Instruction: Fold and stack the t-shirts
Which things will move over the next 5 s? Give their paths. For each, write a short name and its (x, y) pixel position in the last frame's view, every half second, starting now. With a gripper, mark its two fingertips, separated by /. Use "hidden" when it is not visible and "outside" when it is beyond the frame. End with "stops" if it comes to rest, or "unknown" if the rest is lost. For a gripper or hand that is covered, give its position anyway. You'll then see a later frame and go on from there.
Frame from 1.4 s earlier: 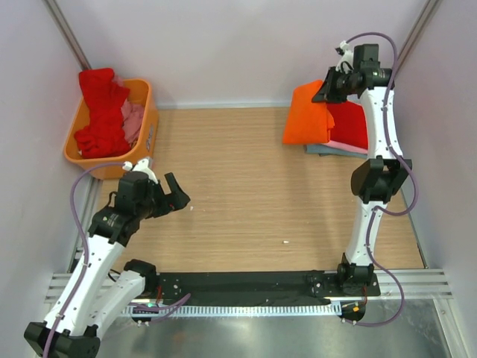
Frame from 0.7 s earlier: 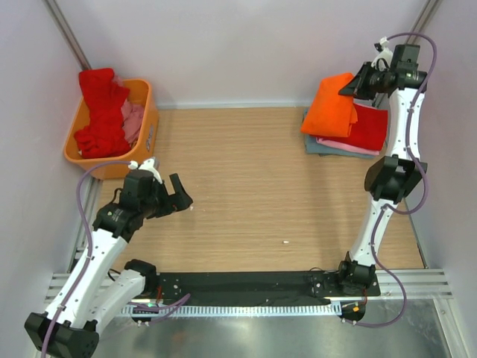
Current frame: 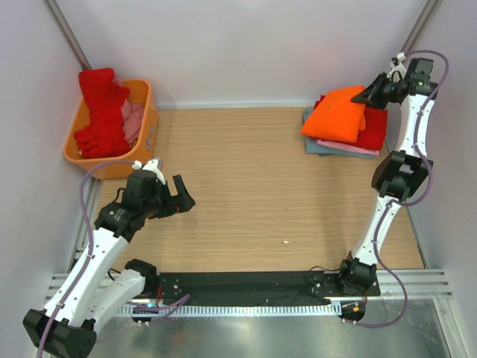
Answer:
orange folded t-shirt: (336, 116) (334, 111) (331, 106) (331, 107) (333, 116) (340, 123) (347, 127) (348, 127) (349, 127) (348, 127) (347, 122)
robot's right gripper: (352, 100)/(353, 100) (366, 86)/(367, 86) (349, 87)/(349, 87) (343, 86)/(343, 86) (340, 104)/(340, 104) (367, 110)/(368, 111) (365, 117)/(378, 129) (387, 112)/(403, 130) (372, 125)/(380, 139) (372, 127)/(376, 133) (371, 104)/(372, 105)

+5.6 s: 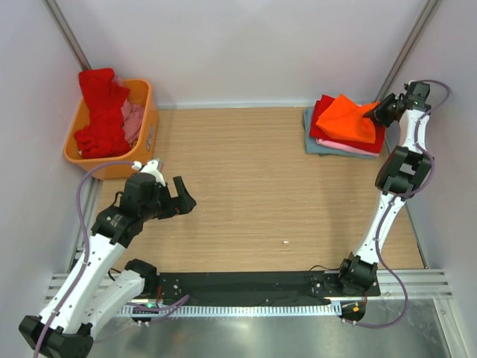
robot's right gripper: (365, 115)/(367, 118) (393, 106)/(405, 117) (366, 122)/(371, 127) (372, 139)/(377, 145) (343, 69)/(355, 77) (329, 101)/(342, 107) (336, 103)/(336, 103) (325, 87)/(328, 87) (338, 95)/(358, 101) (386, 87)/(396, 97) (365, 106)/(373, 116)

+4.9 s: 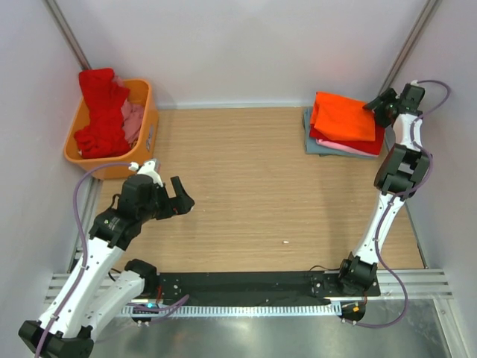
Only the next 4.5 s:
robot's right gripper: (365, 106)/(374, 117) (364, 107)/(368, 111) (368, 112)/(368, 112) (379, 102)/(380, 103) (384, 113)/(395, 125) (384, 86)/(384, 86) (358, 117)/(358, 118) (382, 123)/(389, 132) (357, 125)/(366, 133) (295, 172)/(310, 176)

